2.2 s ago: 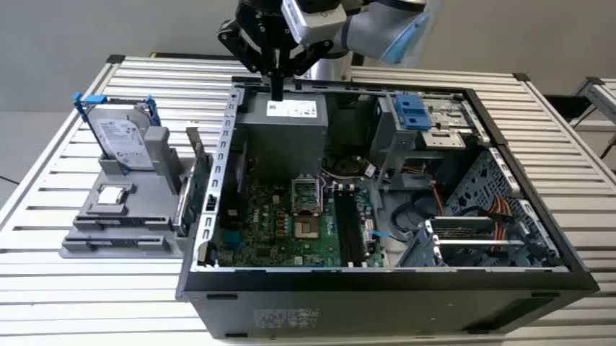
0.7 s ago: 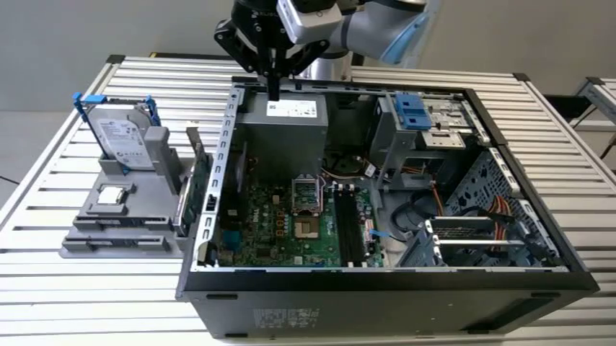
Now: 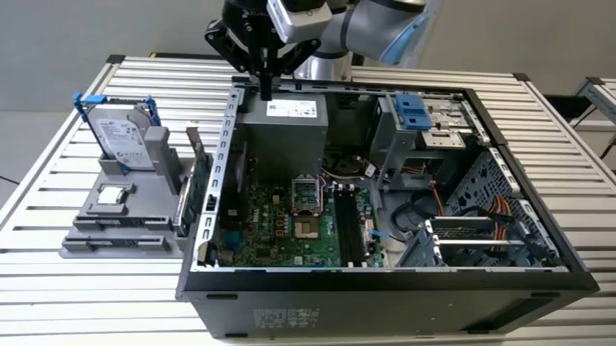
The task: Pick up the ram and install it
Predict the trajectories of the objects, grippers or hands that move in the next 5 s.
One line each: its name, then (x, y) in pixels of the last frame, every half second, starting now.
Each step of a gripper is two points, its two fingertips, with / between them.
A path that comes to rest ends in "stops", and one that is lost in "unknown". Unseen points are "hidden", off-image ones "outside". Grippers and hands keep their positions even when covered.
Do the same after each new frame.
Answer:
gripper: (268, 96)/(268, 96) (262, 96)/(262, 96) (258, 96)/(258, 96) (254, 96)/(254, 96) (250, 96)/(250, 96) (247, 96)/(247, 96) (244, 96)/(244, 96) (241, 95)/(241, 95) (238, 95)/(238, 95) (234, 95)/(234, 95) (229, 95)/(229, 95)

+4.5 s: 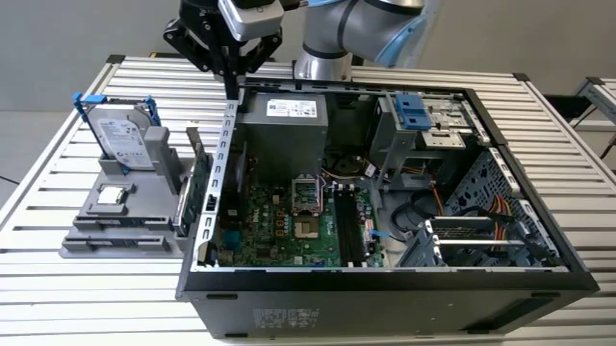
gripper: (234, 95)/(234, 95) (229, 95)/(229, 95) (223, 95)/(223, 95) (217, 95)/(217, 95) (212, 95)/(212, 95) (208, 94)/(208, 94) (202, 94)/(202, 94) (197, 94)/(197, 94) (191, 94)/(191, 94) (185, 94)/(185, 94) (179, 93)/(179, 93)

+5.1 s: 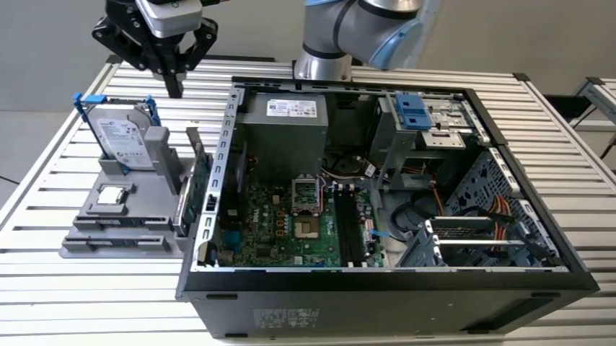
gripper: (178, 93)/(178, 93) (172, 93)/(172, 93) (167, 93)/(167, 93) (162, 93)/(162, 93) (156, 93)/(156, 93) (152, 93)/(152, 93) (147, 92)/(147, 92) (143, 92)/(143, 92) (139, 92)/(139, 92) (134, 92)/(134, 92) (129, 92)/(129, 92)

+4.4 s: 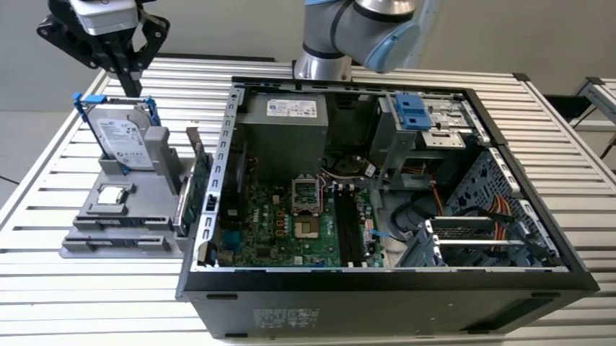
gripper: (135, 92)/(135, 92) (130, 92)/(130, 92) (124, 92)/(124, 92) (119, 92)/(119, 92) (113, 92)/(113, 92) (108, 91)/(108, 91) (103, 91)/(103, 91) (99, 91)/(99, 91) (96, 91)/(96, 91) stops

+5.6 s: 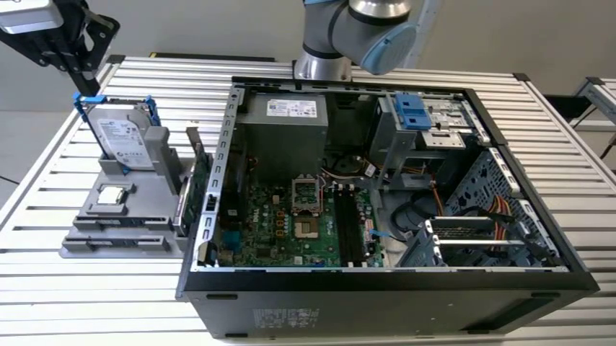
gripper: (92, 91)/(92, 91) (92, 92)/(92, 92) (92, 94)/(92, 94) (92, 96)/(92, 96) (91, 96)/(91, 96) (91, 98)/(91, 98) (88, 102)/(88, 102) (86, 106)/(86, 106) (84, 109)/(84, 109) (82, 112)/(82, 112) (80, 115)/(80, 115)

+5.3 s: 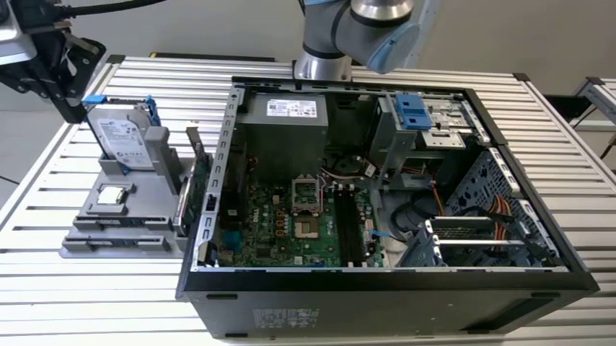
gripper: (79, 117)/(79, 117) (77, 120)/(77, 120) (74, 124)/(74, 124) (72, 128)/(72, 128) (70, 131)/(70, 131) (68, 135)/(68, 135) (65, 139)/(65, 139) (63, 142)/(63, 142) stops

